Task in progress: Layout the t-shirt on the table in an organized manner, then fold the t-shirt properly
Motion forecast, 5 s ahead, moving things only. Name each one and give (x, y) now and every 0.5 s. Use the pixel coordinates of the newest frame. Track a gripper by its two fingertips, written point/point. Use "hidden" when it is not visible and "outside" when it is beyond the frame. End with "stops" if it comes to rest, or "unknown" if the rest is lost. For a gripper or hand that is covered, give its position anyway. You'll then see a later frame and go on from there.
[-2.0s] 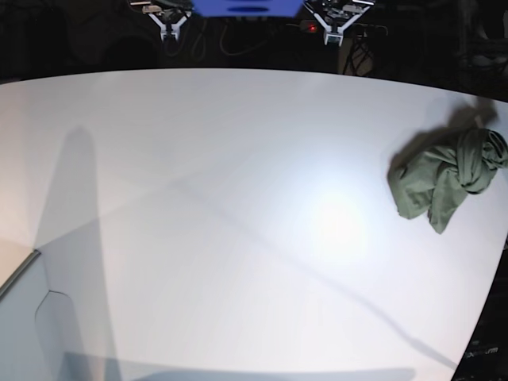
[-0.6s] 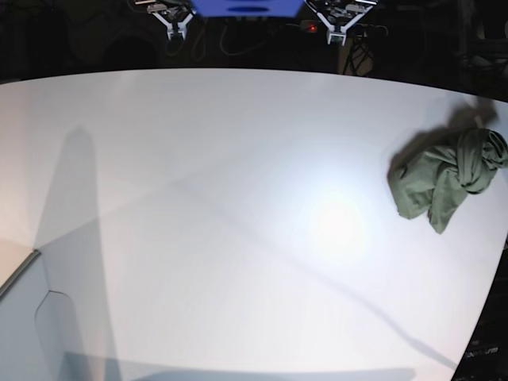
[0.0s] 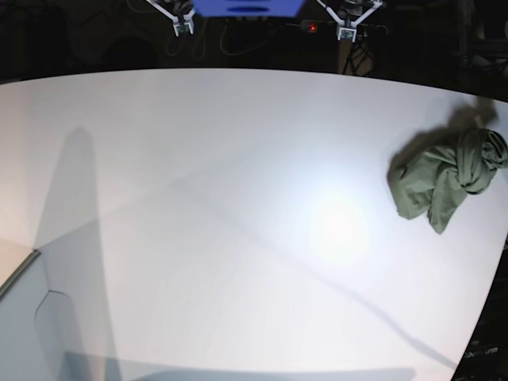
green t-shirt: (448, 175) (448, 175) (448, 175) (448, 175) (447, 175) (446, 176) (445, 178) (422, 195) (342, 187) (324, 182) (319, 181)
robot's left gripper: (341, 7)/(341, 7) (349, 17)/(349, 17) (381, 48)/(381, 48) (451, 84)/(429, 86) (499, 134)/(479, 144) (497, 165)/(479, 178) (482, 149)/(464, 162) (456, 172)/(453, 174) (365, 173)/(360, 173) (358, 146)/(354, 147) (345, 138)/(340, 138)
robot's right gripper: outside (183, 20)/(182, 20) (173, 63)/(171, 63) (218, 111)/(205, 115) (294, 140)/(269, 152) (292, 144)/(267, 155) (292, 150)/(267, 162) (290, 147)/(266, 159) (233, 182)/(208, 189) (263, 178)/(228, 192) (295, 168)/(265, 184)

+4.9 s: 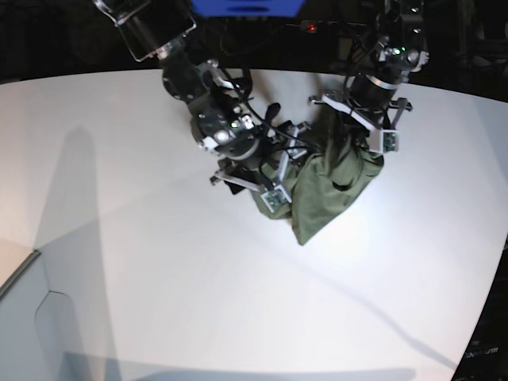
green t-shirt: (319, 181) (319, 182) (290, 199) (262, 217) (245, 225) (241, 222) (237, 220) (249, 228) (252, 252) (248, 250) (245, 226)
robot's left gripper: (345, 138)/(340, 138) (345, 145)/(340, 145) (371, 186)/(370, 186) (416, 193)/(416, 193) (415, 179)/(394, 189) (415, 227)/(389, 247) (394, 230)/(372, 251) (383, 251)/(383, 251) (427, 327)/(426, 327) (401, 223)/(400, 223) (438, 171)/(422, 188)
robot's right gripper: (294, 166)/(263, 182) (279, 168)/(272, 172) (210, 195)/(207, 195) (151, 229)/(148, 229) (144, 216)/(140, 216) (139, 206)/(136, 206) (140, 197)/(137, 197) (137, 197)/(133, 197) (119, 241)/(115, 241) (117, 235)/(114, 235) (118, 228)/(114, 228)

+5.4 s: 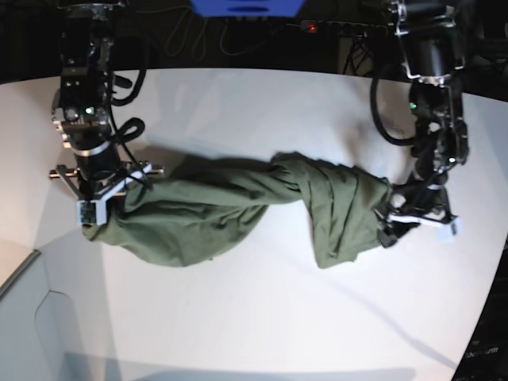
green t-shirt: (242, 206) (245, 205) (243, 204) (241, 203) (242, 203) (252, 220) (268, 212) (269, 210) (265, 211) (261, 212) (253, 221)
robot's left gripper: (408, 227)/(387, 242) (409, 209)/(388, 225) (391, 204)/(382, 211) (391, 219)/(390, 220) (392, 213)/(392, 213) (409, 230)/(408, 230) (409, 196)/(408, 197) (409, 193)/(408, 194) (409, 196)/(408, 196) (409, 195)/(408, 196) (431, 208)/(430, 208)
robot's right gripper: (120, 216)/(117, 216) (129, 218)/(107, 218) (127, 205)/(105, 205) (156, 170)/(125, 171) (145, 171)/(119, 171) (105, 237)/(101, 237) (176, 286)/(162, 287) (187, 256)/(153, 261) (207, 190)/(176, 194) (199, 199)/(196, 199) (171, 247)/(168, 247)

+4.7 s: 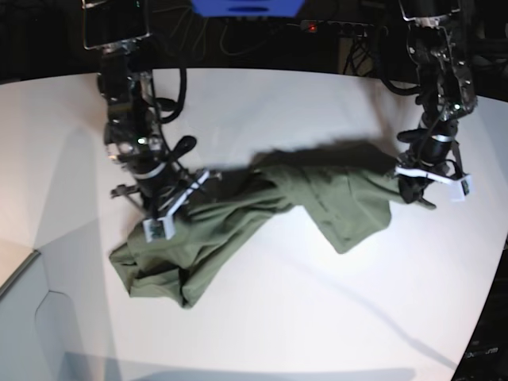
green t-shirt: (258, 214) (250, 225) (254, 216) (251, 206) (248, 196) (248, 194) (242, 214) (250, 240) (257, 222) (258, 211) (258, 210)
robot's left gripper: (410, 198)/(409, 198) (430, 207)/(429, 208) (427, 173)/(421, 177) (427, 189)/(404, 201) (335, 221)/(310, 234) (312, 218)/(294, 225) (332, 261)/(331, 261) (408, 286)/(408, 287) (453, 202)/(453, 203) (439, 154)/(432, 169) (430, 239)/(420, 253)
robot's right gripper: (184, 215)/(181, 216) (166, 249)/(163, 249) (166, 240)/(163, 240) (168, 226)/(165, 226) (169, 219)/(166, 220) (169, 219)/(166, 219) (168, 220)/(165, 220) (157, 244)/(154, 244) (129, 262)/(126, 262) (134, 251)/(131, 250) (136, 240)/(133, 239)

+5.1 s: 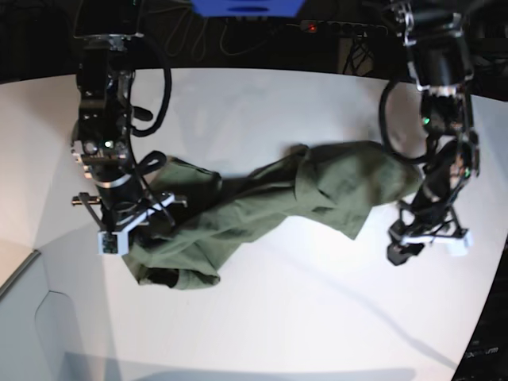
green t-shirt: (258, 210) (258, 210) (258, 210) (260, 214) (263, 222) (265, 228) (259, 226) (252, 223) (253, 216) (256, 207) (256, 203)
robot's left gripper: (410, 244)/(397, 258) (371, 233)/(352, 244) (366, 227)/(347, 237) (356, 227)/(346, 228) (349, 231)/(348, 231) (414, 308)/(413, 309) (470, 291)/(469, 292) (473, 218)/(472, 219) (469, 191)/(468, 192) (471, 190)/(470, 191) (469, 184)/(469, 185)
robot's right gripper: (142, 241)/(139, 241) (147, 241)/(144, 241) (149, 241)/(146, 241) (150, 236)/(147, 236) (150, 236)/(147, 236) (149, 246)/(146, 246) (145, 274)/(142, 273) (142, 248)/(139, 248) (165, 186)/(162, 186) (196, 155)/(193, 156) (195, 152)/(192, 152)

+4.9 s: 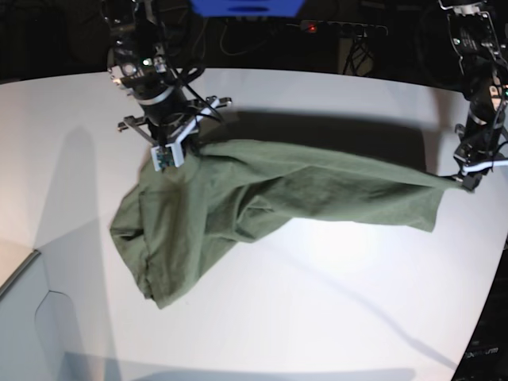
green t-shirt: (256, 203) (256, 203) (256, 204) (257, 208) (265, 231) (273, 291) (231, 356) (257, 334) (276, 268) (284, 244) (284, 242)
robot's left gripper: (470, 186)/(469, 187) (470, 185)/(469, 186) (470, 185)/(469, 186) (470, 184)/(469, 185) (489, 273)/(489, 274) outside outside (445, 369)/(444, 369) (472, 214)/(471, 215) (469, 193)/(469, 193) (470, 192)/(469, 193)
robot's right gripper: (195, 151)/(192, 152) (195, 156)/(192, 156) (195, 157)/(192, 157) (195, 160)/(192, 160) (171, 248)/(167, 249) outside outside (151, 333)/(147, 334) (197, 188)/(194, 188) (179, 172)/(152, 179) (149, 162)/(120, 165)

